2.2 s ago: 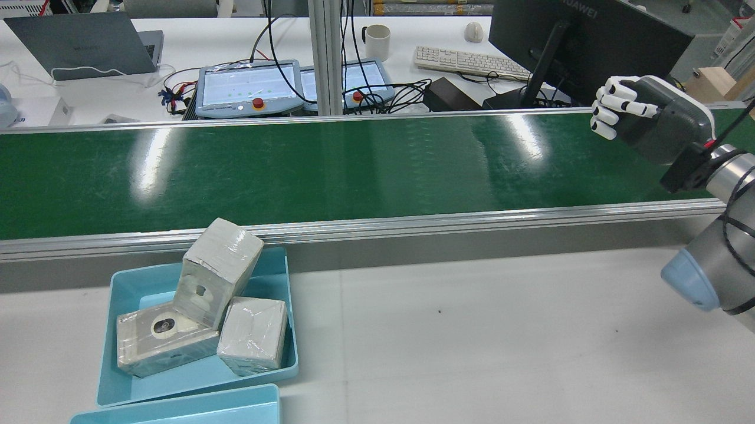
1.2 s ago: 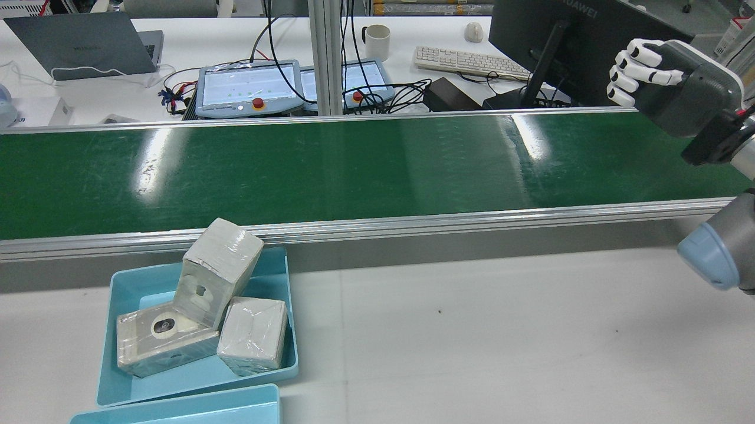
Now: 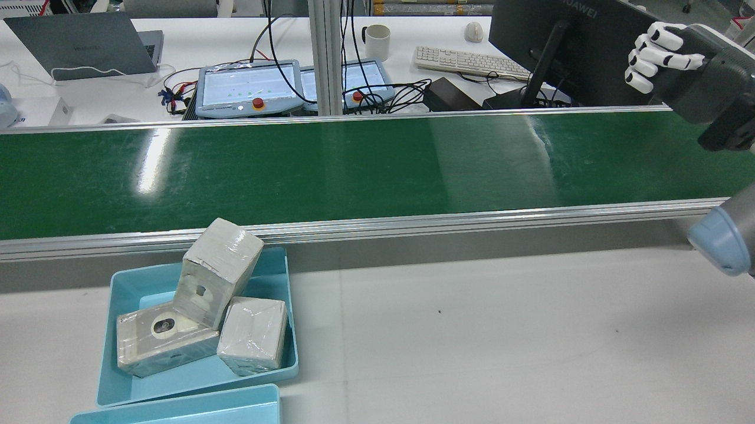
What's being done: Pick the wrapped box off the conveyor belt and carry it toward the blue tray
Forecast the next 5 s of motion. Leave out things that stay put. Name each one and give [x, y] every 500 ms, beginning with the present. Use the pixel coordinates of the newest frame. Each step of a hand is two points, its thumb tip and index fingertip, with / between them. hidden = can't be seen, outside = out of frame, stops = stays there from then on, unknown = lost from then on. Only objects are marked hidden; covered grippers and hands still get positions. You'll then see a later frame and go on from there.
plastic-wrapped white box: hidden hidden hidden hidden [5, 183] [9, 181] [16, 176] [22, 167] [32, 160] [42, 158] [53, 157]
five-fingered robot hand: [641, 53]/[648, 38] [632, 53]/[639, 37] [624, 53]/[631, 37] [612, 54]/[620, 37] [489, 76]/[504, 52] [472, 80]/[486, 39] [504, 86]/[490, 41] [513, 101]/[507, 42] [521, 114]/[512, 52] [522, 119]/[511, 55] [522, 121]/[509, 55]

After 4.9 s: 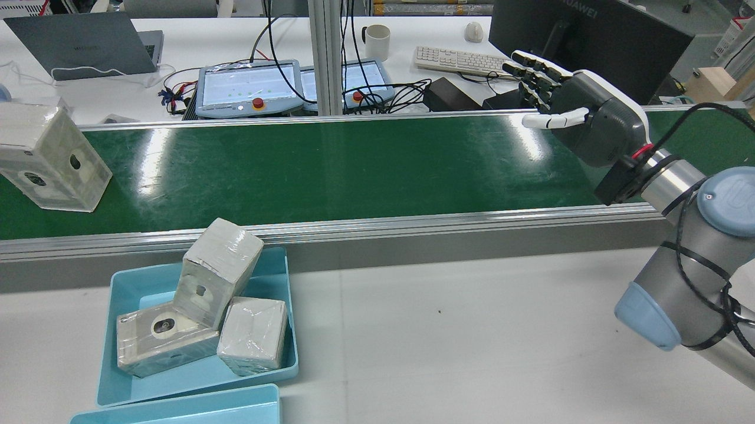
plastic-wrapped white box: [48, 158] [64, 157] [85, 155] [107, 154] [135, 153] [146, 152] [163, 152] [184, 151] [210, 149] [226, 148] [250, 147]
plastic-wrapped white box: [218, 272] [218, 272] [218, 272] [219, 273] [153, 292] [115, 317] [135, 360] [188, 412] [195, 419] stops
five-fingered robot hand: [523, 121]/[511, 57] [520, 119]/[504, 53] [524, 113]/[504, 49] [537, 100]/[518, 36] [538, 99]/[519, 35] [533, 99]/[514, 30] [528, 108]/[510, 40] [523, 121]/[508, 59] [509, 137]/[489, 74] [506, 140]/[487, 78] [508, 143]/[487, 80]

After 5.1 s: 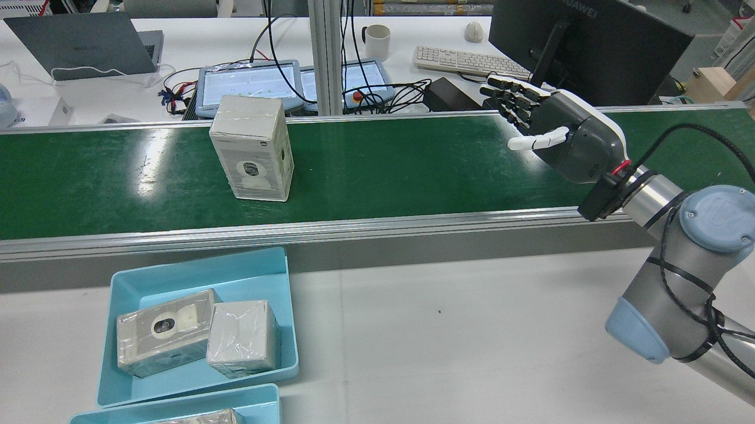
plastic-wrapped white box: [252, 147] [267, 147] [282, 146] [301, 146] [325, 145] [336, 144] [356, 143] [375, 142] [395, 141] [407, 141] [432, 140]
five-fingered robot hand: [508, 144]/[487, 80] [510, 145]/[488, 81] [511, 147]/[490, 81] [512, 149]/[492, 84] [511, 149]/[490, 87] [507, 148]/[488, 88] [499, 143]/[482, 86] [491, 137]/[476, 84] [490, 126]/[469, 89] [485, 147]/[470, 85] [464, 157]/[450, 98]

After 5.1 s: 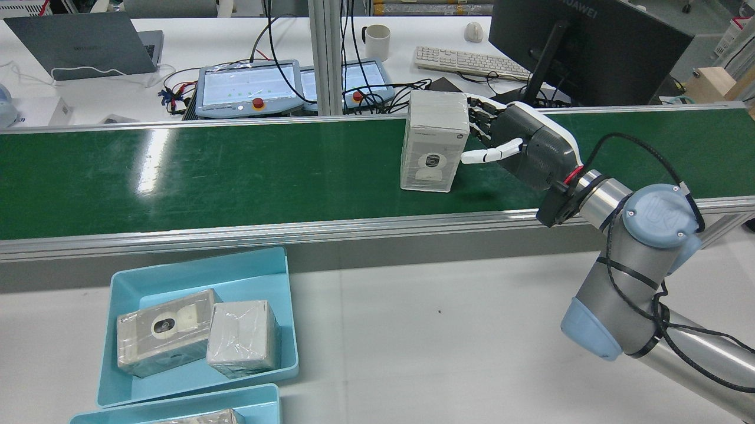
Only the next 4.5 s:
plastic-wrapped white box: [434, 140] [429, 140] [393, 158] [357, 176] [289, 199] [206, 220] [184, 240] [183, 271] stops
five-fingered robot hand: [461, 158]/[448, 99] [426, 157]/[429, 107] [389, 167]/[390, 108] [353, 177]/[351, 108] [280, 205]/[283, 136] [194, 235]/[202, 161] [178, 263]/[181, 180] [170, 256]/[163, 154] [238, 224]/[224, 133] [316, 205]/[304, 146]

